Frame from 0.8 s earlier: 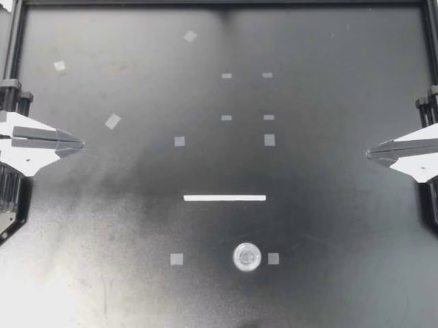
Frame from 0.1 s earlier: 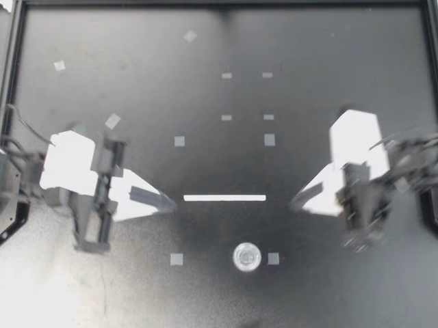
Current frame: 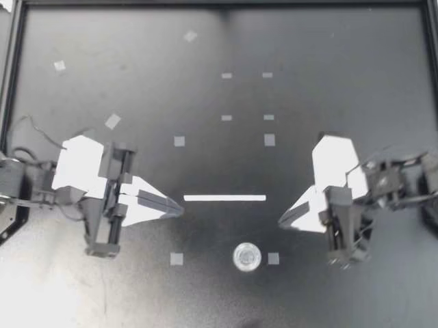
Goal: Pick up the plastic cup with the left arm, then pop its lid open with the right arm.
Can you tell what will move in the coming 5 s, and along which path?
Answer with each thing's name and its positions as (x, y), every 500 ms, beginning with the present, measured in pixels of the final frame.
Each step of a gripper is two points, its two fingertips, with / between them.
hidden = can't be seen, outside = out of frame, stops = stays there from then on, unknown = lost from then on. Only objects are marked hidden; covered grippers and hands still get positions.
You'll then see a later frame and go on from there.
clear plastic cup: (246, 256) (246, 256) (246, 256) (246, 256) (243, 258) (241, 259) (244, 254) (247, 240) (245, 224) (244, 208) (241, 206)
clear round plastic lid: (247, 257) (247, 257) (247, 257) (247, 257) (248, 259) (250, 260) (252, 255) (252, 241) (248, 224) (244, 208) (191, 208)
robot's left gripper: (172, 208)/(172, 209) (202, 221)/(201, 242) (221, 236)/(218, 272) (231, 240)/(228, 275) (238, 241)/(236, 276) (238, 243)/(236, 275) (237, 252)/(237, 266) (241, 197)/(241, 213) (238, 199)/(238, 216) stops
robot's right gripper: (288, 218)/(288, 218) (265, 239)/(265, 239) (259, 252)/(259, 252) (260, 255)/(260, 255) (261, 255)/(261, 255) (261, 255)/(261, 255) (265, 253)/(265, 253) (279, 249)/(281, 225) (282, 208)/(273, 200) (274, 219)/(261, 209) (300, 194)/(273, 182)

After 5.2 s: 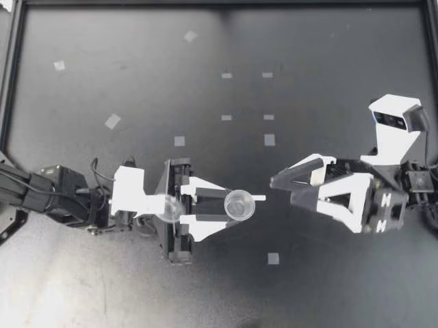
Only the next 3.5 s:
clear round plastic lid: (169, 208) (183, 194) stops
robot's right gripper: (309, 198)/(278, 177) (303, 227)/(293, 167) (307, 223)/(299, 164) stops

